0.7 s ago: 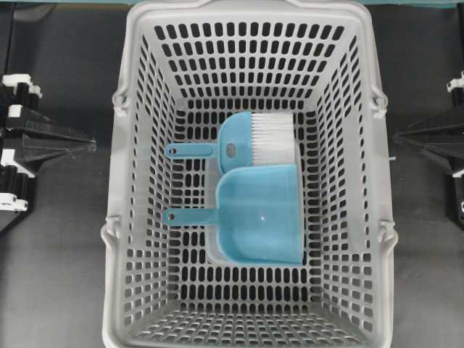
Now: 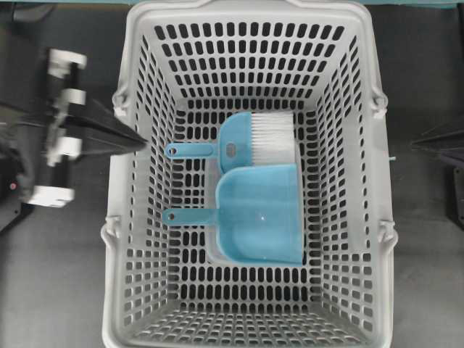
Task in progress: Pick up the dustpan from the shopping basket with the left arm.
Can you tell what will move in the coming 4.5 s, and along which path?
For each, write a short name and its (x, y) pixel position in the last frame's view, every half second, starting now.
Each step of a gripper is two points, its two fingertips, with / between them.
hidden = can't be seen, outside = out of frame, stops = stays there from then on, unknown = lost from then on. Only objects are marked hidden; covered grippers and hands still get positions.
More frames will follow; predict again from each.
blue dustpan: (248, 215) (248, 215) (248, 215) (248, 215) (247, 215) (255, 193) (260, 176) stops
robot's left gripper: (156, 143)/(155, 149) (196, 154)/(195, 177) (211, 172)/(208, 225) (204, 188)/(201, 238) (206, 207)/(206, 226) (222, 202)/(221, 223) (212, 173)/(212, 196) stops
robot's right gripper: (428, 151)/(427, 140) (432, 181)/(426, 115) (443, 177)/(437, 111) (446, 178)/(439, 112) (444, 179)/(437, 114) (445, 180)/(438, 115) (456, 177)/(449, 112) stops

